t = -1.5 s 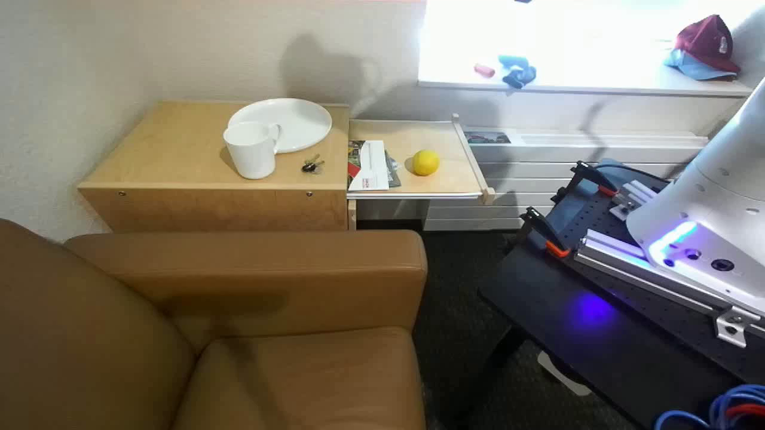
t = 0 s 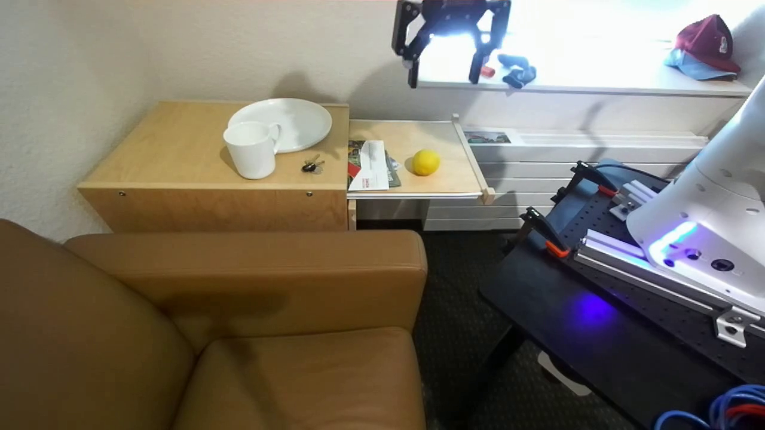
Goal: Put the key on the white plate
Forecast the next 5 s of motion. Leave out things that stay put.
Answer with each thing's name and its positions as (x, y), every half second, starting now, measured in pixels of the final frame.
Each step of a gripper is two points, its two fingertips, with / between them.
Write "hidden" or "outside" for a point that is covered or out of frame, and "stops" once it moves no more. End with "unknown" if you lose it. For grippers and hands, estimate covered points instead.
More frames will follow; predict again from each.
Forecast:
gripper: (464, 83)/(409, 86) (399, 117)/(345, 103) (400, 125)/(353, 112) (364, 148)/(325, 131) (382, 160)/(343, 149) (356, 164)/(321, 151) (345, 166)/(313, 152) (338, 172)/(307, 156) (328, 169)/(300, 153) (320, 170)/(299, 157) (317, 166)/(306, 160)

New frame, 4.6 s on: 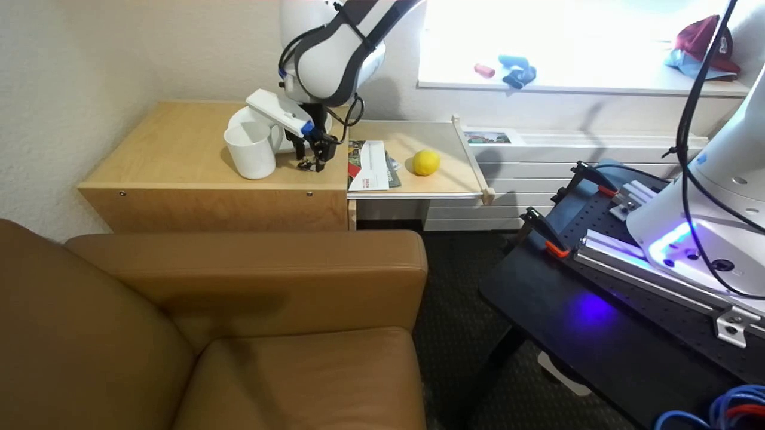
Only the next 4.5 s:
bunch of keys: (310, 165) (312, 162) (326, 154) (314, 112) (284, 95) (284, 99) (288, 109) (295, 119) (299, 124) (301, 124)
gripper: (319, 169)/(301, 159) (316, 165)/(307, 159) (331, 148)/(329, 147) (325, 99)/(324, 98) (290, 84)/(289, 83) (288, 93)/(288, 91) (292, 107)/(292, 105) (298, 115)/(299, 114) (302, 127)/(308, 118) (290, 97)/(300, 79)

